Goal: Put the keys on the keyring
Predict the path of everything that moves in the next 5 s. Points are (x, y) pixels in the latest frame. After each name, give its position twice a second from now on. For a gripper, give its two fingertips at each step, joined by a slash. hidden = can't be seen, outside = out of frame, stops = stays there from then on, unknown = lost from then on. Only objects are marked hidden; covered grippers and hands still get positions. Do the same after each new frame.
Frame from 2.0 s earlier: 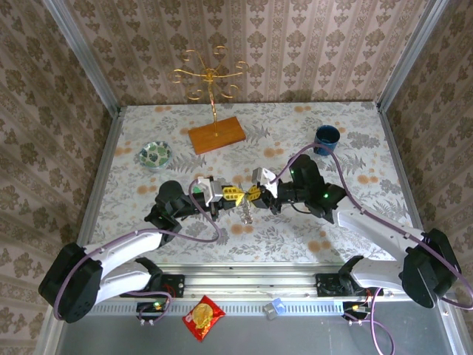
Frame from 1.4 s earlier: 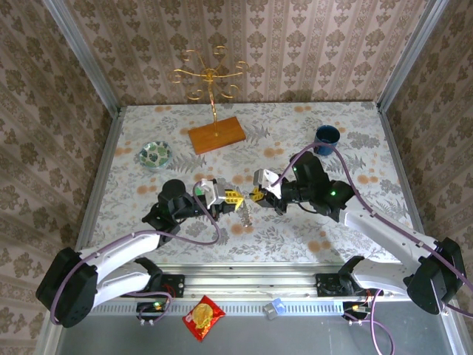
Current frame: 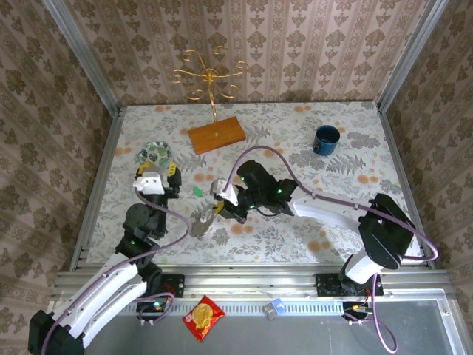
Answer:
metal keyring plate with small rings: (204, 221) (229, 210) (236, 209) (236, 209) (236, 209) (236, 209) (236, 209) (236, 209) (237, 205) (240, 203) (245, 201)
key with green tag: hidden hidden hidden (266, 202) (265, 203) (265, 203) (265, 203) (265, 203) (264, 203) (260, 201) (250, 197)
robot's left gripper: (151, 162)/(171, 162) (155, 165)/(175, 165) (159, 166)/(179, 167) (165, 167)/(184, 169) (178, 166)/(197, 170) (184, 166)/(203, 170) (185, 166)/(203, 170) (185, 166)/(203, 170) (184, 165)/(203, 169) (183, 159)/(202, 164) (185, 154)/(204, 162)
robot's right gripper: (217, 211)/(217, 210) (250, 202)/(250, 202) (265, 203)/(265, 203) (269, 195)/(271, 187) (266, 192)/(274, 189) (263, 205)/(268, 208) (263, 205)/(266, 208) (263, 207)/(265, 208) (264, 207)/(264, 207) (260, 186)/(260, 186) (258, 165)/(258, 165)

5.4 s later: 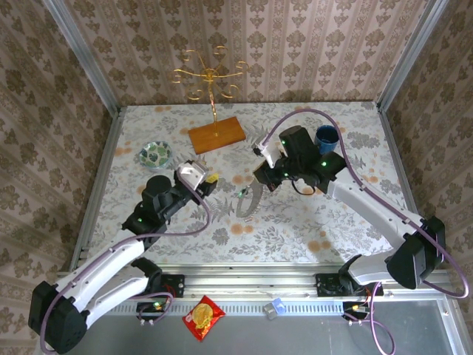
metal keyring plate with small rings: (250, 199) (241, 205) (239, 204) (237, 202) (234, 199) (229, 195) (225, 190) (222, 192) (219, 196) stops
key with green tag: (242, 193) (238, 205) hidden hidden hidden hidden hidden hidden (228, 192) (227, 192) hidden
robot's left gripper: (205, 164)/(216, 173) (230, 187)/(233, 193) (237, 193)/(238, 199) (239, 194)/(240, 199) (241, 197)/(241, 197) (237, 188)/(238, 188) (224, 175)/(224, 175) (214, 177)/(214, 177) (216, 183)/(217, 183) (219, 187)/(219, 187) (221, 187)/(221, 187)
robot's right gripper: (254, 173)/(255, 173) (248, 185)/(248, 185) (243, 192)/(243, 192) (240, 195)/(240, 195) (238, 195)/(238, 194) (249, 185)/(254, 175) (228, 204)/(230, 198) (226, 204)/(228, 198) (230, 197)/(232, 192) (225, 194)/(228, 186) (221, 193)/(224, 187)

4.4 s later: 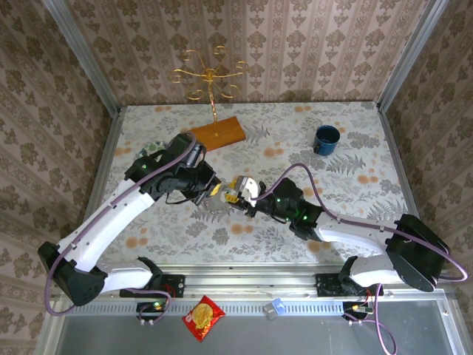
metal keyring plate with small rings: (217, 198) (217, 198) (217, 198) (220, 200) (227, 206) (235, 208) (243, 211) (238, 208) (238, 209) stops
robot's left gripper: (218, 187)/(219, 187) (221, 187)/(221, 187) (221, 188)/(222, 188) (207, 187)/(216, 172) (194, 163)/(209, 169) (224, 184)/(228, 195) (234, 192)/(236, 199) (235, 193)/(236, 199) (235, 196)/(236, 201) (235, 198)/(235, 198) (236, 196)/(236, 196)
robot's right gripper: (226, 194)/(229, 187) (222, 194)/(224, 187) (220, 191)/(222, 188) (222, 191)/(222, 191) (230, 191)/(230, 191) (238, 196)/(238, 196) (239, 197)/(239, 197) (238, 197)/(238, 197) (238, 199)/(238, 198) (237, 198)/(237, 198) (245, 199)/(247, 188)

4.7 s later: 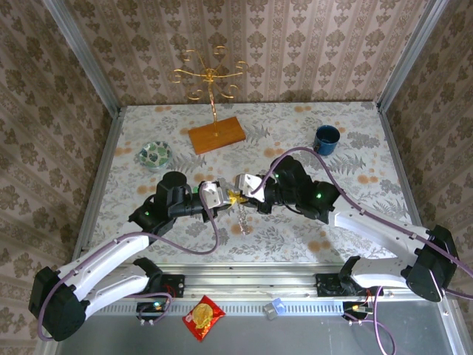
metal keyring plate with small rings: (241, 214) (240, 211) (239, 208) (220, 204) (190, 201) (159, 198) (149, 198) (152, 199) (159, 200) (179, 197) (199, 197)
robot's left gripper: (236, 197)/(236, 197) (236, 196)/(236, 197) (237, 198)/(238, 198) (229, 192)/(229, 192) (180, 175)/(180, 175) (151, 182)/(151, 182) (140, 188)/(140, 188) (140, 188)/(141, 188) (149, 185)/(149, 185) (178, 177)/(178, 177) (204, 178)/(204, 178)
robot's right gripper: (238, 198)/(238, 195) (246, 198)/(248, 188) (242, 201)/(244, 193) (242, 190)/(245, 180) (227, 176)/(234, 172) (203, 190)/(209, 184) (199, 196)/(204, 190) (202, 197)/(203, 196) (211, 200)/(211, 200) (242, 207)/(242, 207) (272, 219)/(272, 219)

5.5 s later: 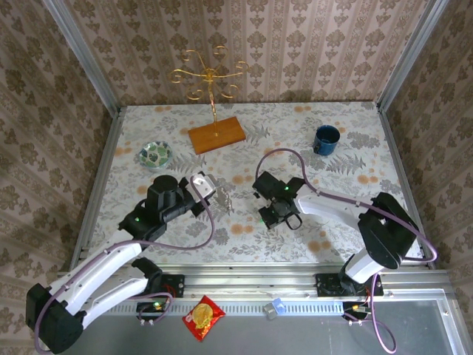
key with green tag: (265, 220) (258, 215) (253, 208) (250, 206) (249, 206) (249, 206) (249, 206) (249, 206) (248, 206) (253, 202) (259, 191)
robot's left gripper: (215, 184)/(215, 184) (217, 185)/(217, 185) (217, 185)/(217, 185) (217, 185)/(217, 185) (217, 184)/(217, 184) (217, 184)/(217, 184) (217, 184)/(217, 184) (217, 184)/(217, 184) (217, 184)/(217, 184) (218, 184)/(219, 184) (224, 188)/(225, 188)
robot's right gripper: (271, 219)/(271, 219) (263, 208)/(263, 208) (257, 201)/(258, 201) (252, 198)/(258, 196) (250, 191)/(257, 191) (253, 197)/(259, 197) (252, 197)/(257, 198) (253, 198)/(255, 198) (251, 198)/(252, 198) (258, 197)/(259, 196) (257, 186)/(257, 186)

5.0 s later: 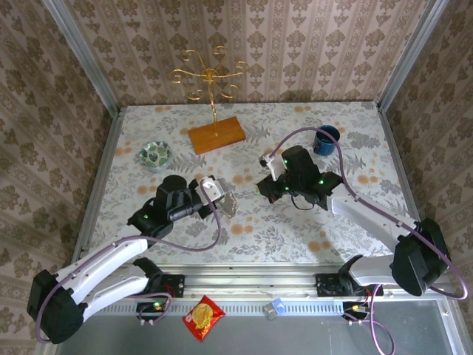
metal keyring plate with small rings: (225, 200) (235, 208) (239, 209) stops
key with green tag: (259, 191) (248, 199) (244, 200) (243, 200) (242, 201) (244, 201) (243, 199) (242, 198) (241, 196) (243, 197) (238, 199)
robot's left gripper: (225, 188)/(225, 188) (234, 197)/(234, 197) (237, 199)/(237, 199) (237, 198)/(237, 198) (237, 198)/(237, 198) (237, 199)/(237, 199) (237, 196)/(237, 196) stops
robot's right gripper: (257, 186)/(257, 186) (250, 193)/(250, 193) (244, 196)/(244, 196) (241, 196)/(241, 196) (241, 194)/(241, 194) (243, 191)/(243, 191) (243, 190)/(244, 190) (243, 189)/(243, 189) (243, 190)/(243, 190) (244, 188)/(244, 188) (248, 187)/(248, 187)

